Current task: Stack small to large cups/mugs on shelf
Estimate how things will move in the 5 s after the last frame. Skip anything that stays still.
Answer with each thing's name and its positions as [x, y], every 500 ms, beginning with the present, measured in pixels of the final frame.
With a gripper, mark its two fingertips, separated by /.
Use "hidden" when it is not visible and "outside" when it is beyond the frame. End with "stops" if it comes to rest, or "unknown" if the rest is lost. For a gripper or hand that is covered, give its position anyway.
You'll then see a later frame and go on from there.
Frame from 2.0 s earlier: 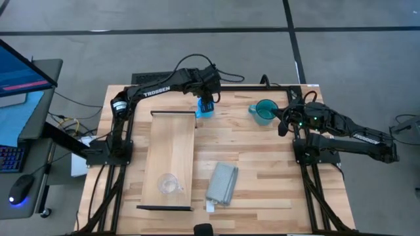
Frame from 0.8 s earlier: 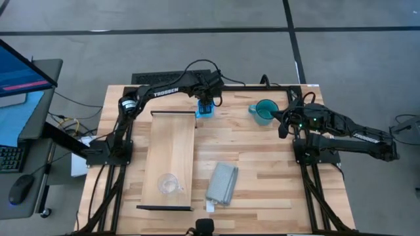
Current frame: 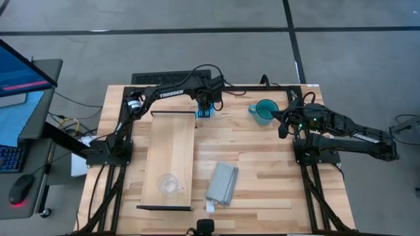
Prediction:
blue plastic mug: [205, 108] [205, 108] [205, 108] [205, 108] [205, 109] [206, 110] [208, 106] [208, 90] [200, 87] [194, 93] [194, 105]
robot's left gripper: [206, 99]/[206, 105] [206, 97]/[206, 101] [206, 94]/[206, 98] [204, 96]/[204, 100] [204, 98]/[205, 103] [204, 102]/[204, 102] [206, 98]/[206, 98] [201, 83]/[201, 83] [190, 81]/[190, 81] [183, 91]/[183, 91] [184, 103]/[184, 103]

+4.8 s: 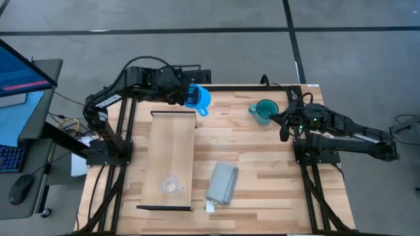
blue plastic mug: [197, 98] [190, 115] [182, 132] [175, 148] [171, 155] [171, 154] [172, 156] [172, 157] stops
robot's left gripper: [185, 96]/[185, 96] [176, 111]/[176, 111] [167, 135]/[167, 135] [164, 149]/[164, 149] [159, 154]/[159, 154] [159, 154]/[159, 154] [159, 156]/[159, 156] [160, 157]/[160, 157] [160, 157]/[160, 157] [160, 158]/[160, 158] [159, 162]/[161, 161]

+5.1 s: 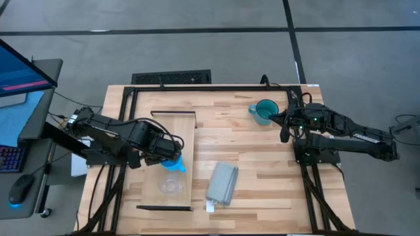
robot's left gripper: [159, 162]/[162, 161] [159, 166]/[161, 166] [158, 171]/[161, 170] [157, 165]/[160, 165] [159, 164]/[161, 164] [161, 166]/[163, 165] [160, 164]/[162, 164] [160, 162]/[162, 162] [161, 159]/[166, 158] stops

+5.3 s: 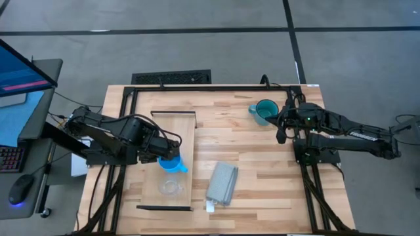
robot's left gripper: [157, 160]/[164, 159] [155, 165]/[162, 164] [153, 169]/[160, 168] [152, 169]/[160, 168] [153, 167]/[161, 166] [160, 138]/[166, 137] [159, 106]/[165, 110] [148, 98]/[154, 102] [132, 97]/[138, 100] [132, 98]/[137, 101] [133, 102]/[137, 106]
robot's right gripper: [265, 119]/[265, 119] [265, 119]/[265, 119] [265, 120]/[265, 119] [265, 120]/[265, 119] [265, 119]/[265, 119] [265, 119]/[265, 119] [263, 112]/[263, 111] [259, 106]/[259, 106] [254, 100]/[254, 100] [260, 91]/[260, 90] [260, 91]/[260, 91]

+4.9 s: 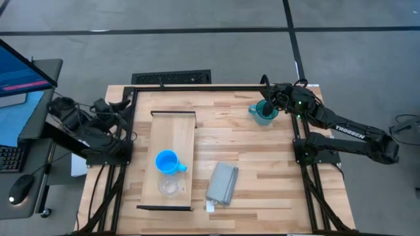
robot's left gripper: [132, 100]/[136, 104] [131, 101]/[135, 105] [133, 103]/[137, 107] [142, 124]/[143, 130] [143, 130]/[141, 136] [149, 137]/[148, 143] [165, 136]/[164, 142] [164, 131]/[164, 136] [164, 130]/[164, 135] [159, 128]/[160, 133] [149, 123]/[149, 128]
robot's right gripper: [260, 91]/[260, 91] [259, 92]/[260, 91] [257, 96]/[258, 96] [258, 95]/[258, 94] [258, 95]/[258, 94] [258, 94]/[258, 94] [258, 95]/[258, 94] [259, 102]/[260, 102] [260, 106]/[262, 104] [258, 104]/[262, 101] [256, 111]/[260, 107]

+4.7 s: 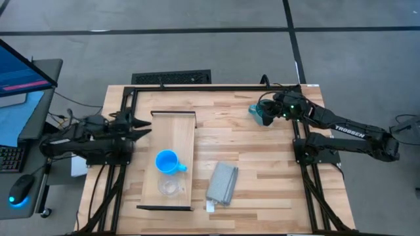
teal mug: [264, 112] [264, 112] [264, 111] [261, 110] [245, 111] [228, 112] [216, 112] [209, 111] [204, 111] stops
robot's right gripper: [259, 106]/[262, 102] [255, 114]/[259, 111] [255, 118]/[258, 115] [255, 114]/[256, 113] [250, 114]/[251, 113] [229, 116]/[229, 115] [206, 121]/[206, 119] [201, 118]/[202, 117] stops

